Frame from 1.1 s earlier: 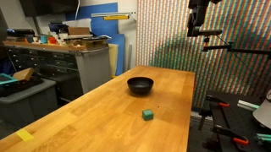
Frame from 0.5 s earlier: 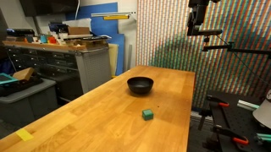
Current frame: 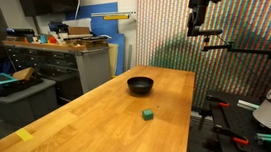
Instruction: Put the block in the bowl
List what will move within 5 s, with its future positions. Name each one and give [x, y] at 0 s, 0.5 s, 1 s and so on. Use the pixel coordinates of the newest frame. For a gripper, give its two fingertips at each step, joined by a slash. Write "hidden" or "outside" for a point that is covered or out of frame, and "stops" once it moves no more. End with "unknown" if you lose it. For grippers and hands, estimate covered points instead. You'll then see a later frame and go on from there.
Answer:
green block: [147, 115] [147, 115] [147, 115] [147, 115] [147, 115] [147, 115] [147, 115] [147, 115] [147, 114] [143, 107] [140, 98]
gripper: [189, 36]/[194, 37] [186, 39]/[193, 40] [175, 47]/[184, 50] [164, 59]/[173, 64] [154, 74]/[163, 80] [148, 88]/[157, 96] [145, 98]/[153, 108] [145, 106]/[154, 116] [144, 111]/[150, 118] [144, 109]/[148, 114] [136, 89]/[138, 93]

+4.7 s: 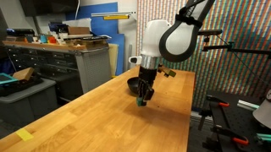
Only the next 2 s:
green block: [141, 101] [140, 95] [139, 88] [138, 82] [137, 86]
gripper: [141, 102]/[143, 106] [135, 79]/[136, 83] [140, 72]/[139, 75] [139, 80]/[138, 83] [138, 80]/[135, 85]

